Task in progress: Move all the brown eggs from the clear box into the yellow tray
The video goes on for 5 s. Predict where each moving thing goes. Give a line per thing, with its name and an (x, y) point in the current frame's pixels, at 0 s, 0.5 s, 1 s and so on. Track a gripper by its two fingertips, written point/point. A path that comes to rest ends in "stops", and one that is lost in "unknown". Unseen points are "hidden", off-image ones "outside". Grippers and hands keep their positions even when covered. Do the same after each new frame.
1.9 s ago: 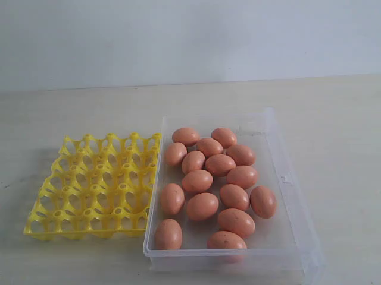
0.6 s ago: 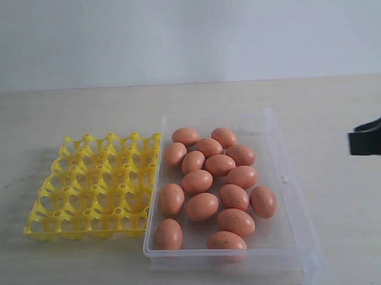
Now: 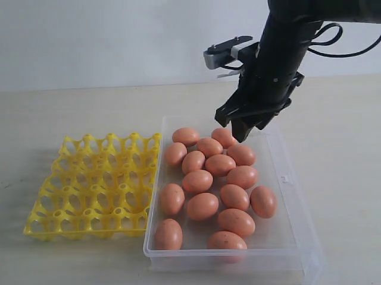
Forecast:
brown egg: (241, 155) (241, 155) (240, 157) (227, 128) hidden (79, 67) (59, 94) (60, 116) (63, 123) (68, 140) (70, 144)
brown egg: (220, 165) (219, 166) (216, 170) (214, 173) (215, 172) stops
robot's right gripper: (236, 138)/(257, 126) (231, 151)/(254, 133) (232, 165)/(252, 147) (221, 164)/(236, 151) (145, 45)/(167, 32) (77, 70)/(103, 61) (37, 103)/(62, 97) (48, 124)/(72, 117) (50, 129)/(73, 122) (48, 130)/(76, 122) (92, 95)/(99, 93)

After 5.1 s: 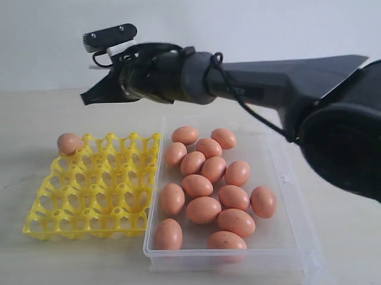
brown egg: (238, 173) (238, 173) (238, 173) (238, 173) (241, 171) (244, 169) (245, 167) hidden hidden hidden hidden
robot's right gripper: (120, 87)/(121, 86) (209, 137)/(209, 137) (244, 149)/(251, 147) (225, 165)/(256, 161) (226, 171)/(255, 168) (227, 165)/(255, 158) (228, 161)/(251, 153) (137, 81)/(162, 70) (80, 119)/(104, 113) (74, 125)/(98, 121) (102, 116)/(118, 110)

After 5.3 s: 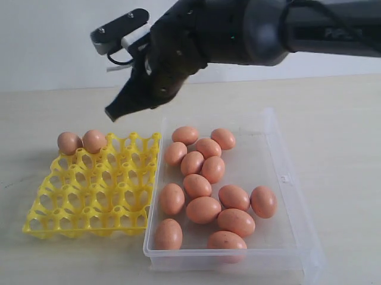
brown egg: (263, 202) (263, 202) (263, 202) (264, 201) (267, 199) (196, 102) (111, 111) (112, 131) (118, 138) stops
robot's right gripper: (148, 101)/(149, 101) (246, 157)/(249, 156) (242, 189)/(270, 181) (249, 200)/(277, 193) (247, 200)/(273, 191) (173, 98)/(197, 88) (98, 112)/(120, 105) (99, 131)/(120, 123) (114, 126)/(137, 118) (218, 105)/(218, 105) (221, 190)/(247, 171)

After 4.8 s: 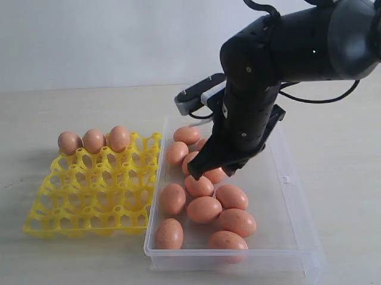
brown egg: (232, 197) (232, 197) (234, 197) hidden hidden hidden hidden (141, 138) stops
brown egg: (238, 223) (238, 223) (238, 222) (231, 216) (221, 208) (216, 209) stops
robot's right gripper: (225, 170)/(235, 163) (213, 186)/(241, 164) (220, 210)/(240, 191) (177, 139)/(198, 125) (140, 103)/(162, 91) (132, 127)/(153, 119) (130, 129)/(152, 122) (148, 110)/(158, 104) (212, 156)/(239, 147) (201, 159)/(231, 156) (205, 173)/(233, 169)

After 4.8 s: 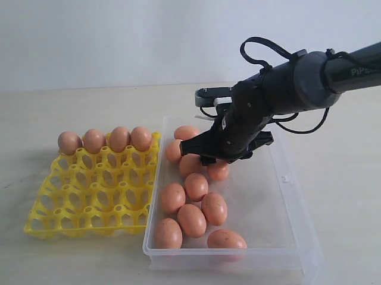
brown egg: (218, 168) hidden hidden (57, 109) hidden hidden hidden (61, 158) stops
robot's right gripper: (203, 163)/(226, 160) (208, 173)/(232, 168) (118, 89)/(144, 77) (43, 118)/(70, 103) (44, 137)/(71, 127) (40, 145)/(67, 135) (44, 160)/(75, 145) (74, 113)/(91, 100) (191, 121)/(196, 118) (199, 134)/(222, 122) (193, 144)/(215, 134)

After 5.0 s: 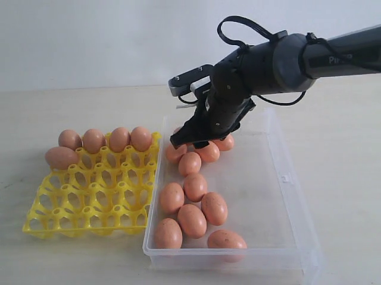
brown egg: (70, 141) (70, 141) (70, 141) (70, 141) (70, 141) hidden hidden (58, 145) hidden hidden hidden
brown egg: (120, 139) (120, 139) (120, 139) (120, 139) (120, 139) hidden hidden (108, 145) stops
brown egg: (141, 138) (141, 138) (141, 138) (141, 138) (141, 138) hidden hidden (131, 144) stops
brown egg: (61, 158) (61, 158) (61, 158) (61, 158) (61, 158) (61, 158) (57, 159) (51, 161) (49, 162) (49, 164) (49, 166)
brown egg: (206, 151) (207, 151) (204, 142) (176, 83) hidden hidden hidden (76, 163) stops
brown egg: (221, 140) (225, 139) (227, 139) (216, 142) (198, 147) stops
yellow egg tray: (96, 185) (96, 185) (96, 185) (96, 185) (96, 185) (96, 185) (91, 187) (86, 191) (83, 192) stops
robot's right gripper: (194, 144)/(215, 133) (194, 152)/(214, 141) (194, 155)/(213, 143) (149, 67)/(174, 60) (67, 82)/(95, 71) (39, 134)/(67, 123) (42, 141)/(69, 130) (50, 154)/(75, 141) (60, 128)/(85, 116) (53, 134)/(79, 124) (49, 152)/(79, 139)

